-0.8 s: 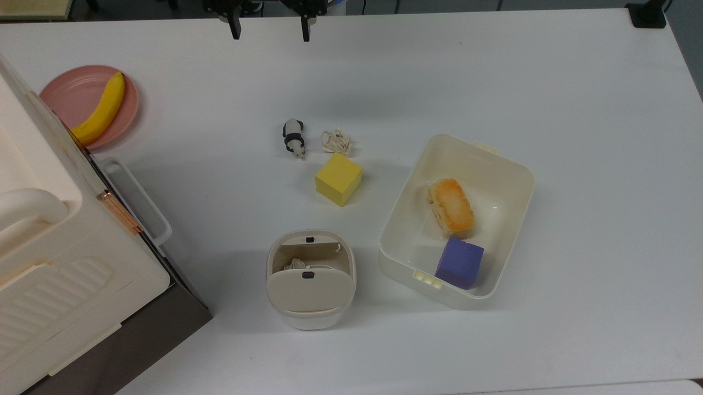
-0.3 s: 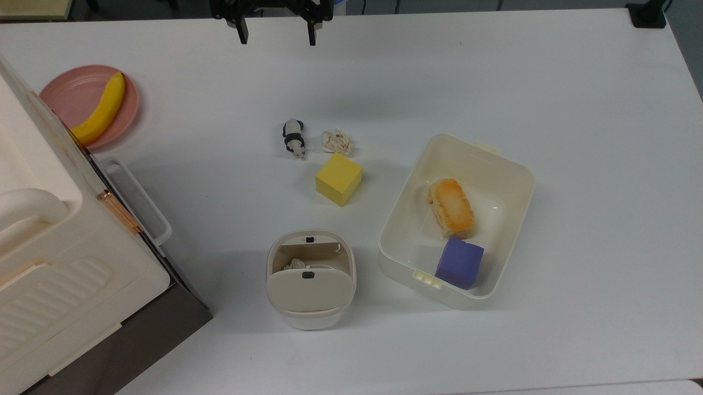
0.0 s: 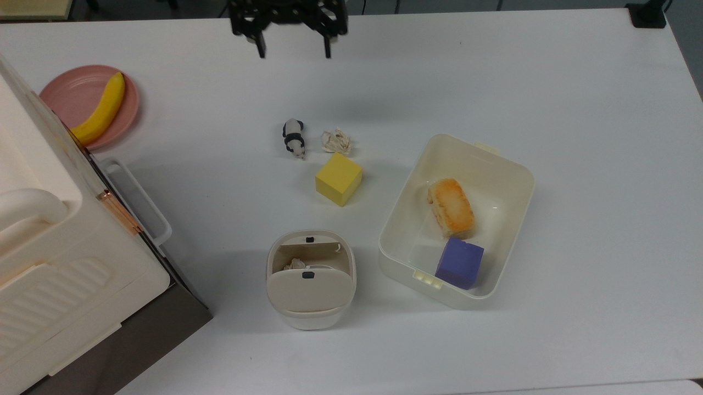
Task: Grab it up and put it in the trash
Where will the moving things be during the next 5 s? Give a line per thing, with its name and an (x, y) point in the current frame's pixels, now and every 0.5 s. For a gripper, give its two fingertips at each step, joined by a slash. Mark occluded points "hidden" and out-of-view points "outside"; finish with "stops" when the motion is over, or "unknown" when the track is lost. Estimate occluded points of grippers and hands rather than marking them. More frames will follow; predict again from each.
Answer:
crumpled paper ball: (337, 143) (337, 143) (337, 143) (337, 143) (338, 143) (341, 143) (344, 143) (350, 144) (341, 149) (322, 171) (316, 218)
gripper: (267, 56)/(326, 56) (309, 82)/(361, 83) (319, 100)/(366, 108) (320, 112)/(364, 122) (321, 129)/(365, 139) (325, 145)/(364, 154) (345, 158)/(348, 159) (349, 156)/(351, 157) (350, 160)/(352, 161) (310, 185)/(313, 186) (302, 246)/(305, 247)

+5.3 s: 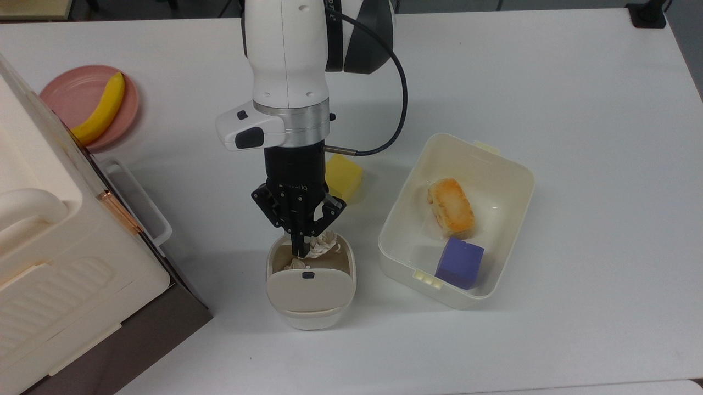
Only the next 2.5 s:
gripper: (300, 253)/(303, 253) (286, 248)/(318, 256) (269, 230)/(327, 242) (263, 122)/(326, 126) (258, 43)/(320, 41) (239, 25)/(300, 27)

